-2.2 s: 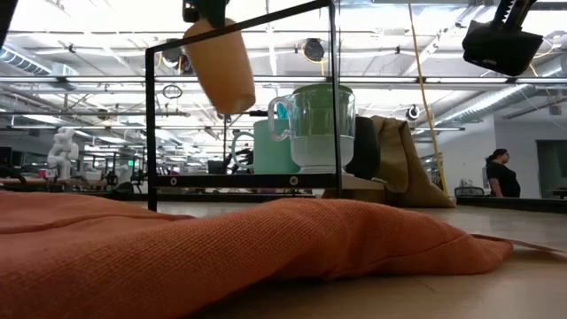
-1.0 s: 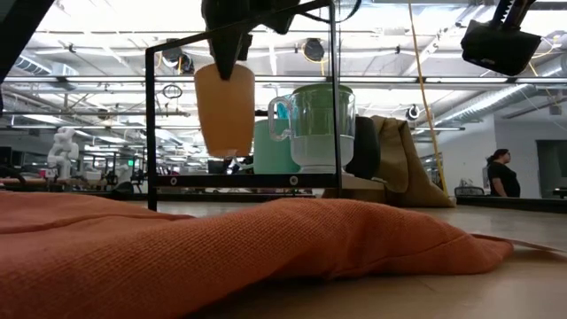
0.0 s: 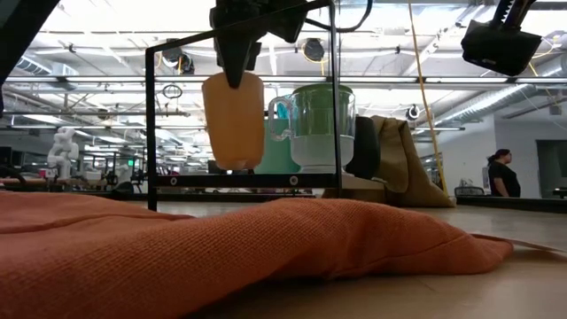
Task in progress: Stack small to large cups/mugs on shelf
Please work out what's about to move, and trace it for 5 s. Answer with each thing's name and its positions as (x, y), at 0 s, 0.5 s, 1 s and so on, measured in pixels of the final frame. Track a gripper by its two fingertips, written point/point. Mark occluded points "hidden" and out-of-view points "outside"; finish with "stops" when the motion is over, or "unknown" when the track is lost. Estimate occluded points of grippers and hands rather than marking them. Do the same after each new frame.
orange plastic cup: (234, 121) (218, 126) (227, 128) (233, 128) stops
robot's left gripper: (232, 85)/(232, 84) (218, 97)/(218, 96) (229, 99)/(229, 98) (234, 97)/(235, 94) (233, 103)/(237, 89) (275, 41)/(284, 16) outside outside outside outside (188, 18)/outside
robot's right gripper: outside/(463, 52) outside/(463, 52) outside/(463, 52) outside/(463, 52) outside/(463, 52) (501, 31)/(474, 115) outside/(374, 31) outside/(386, 19) outside/(407, 14) outside/(424, 48) (454, 6)/(429, 61)

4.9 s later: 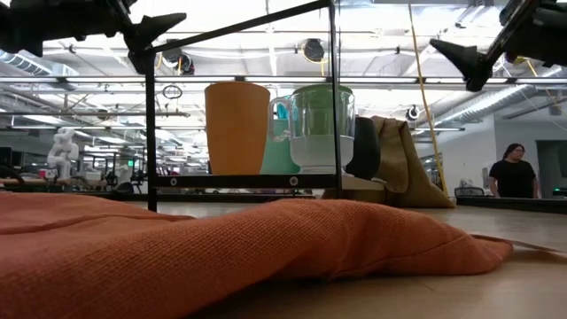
robot's left gripper: (187, 13)/outside (197, 66)/(196, 48) (172, 43)/(155, 29) (167, 91)/(145, 82) (168, 102)/(150, 85) (168, 96)/(150, 77) outside outside (126, 11)/outside (131, 67)/(107, 45) (131, 67)/(108, 46)
robot's right gripper: (455, 3)/(429, 58) (446, 79)/(430, 118) (457, 89)/(431, 117) (478, 104)/(437, 124) (467, 89)/(432, 117) (466, 88)/(433, 117) (464, 59)/(432, 94) (459, 51)/(432, 86) (461, 80)/(433, 109) (461, 83)/(434, 111) (457, 86)/(432, 113)

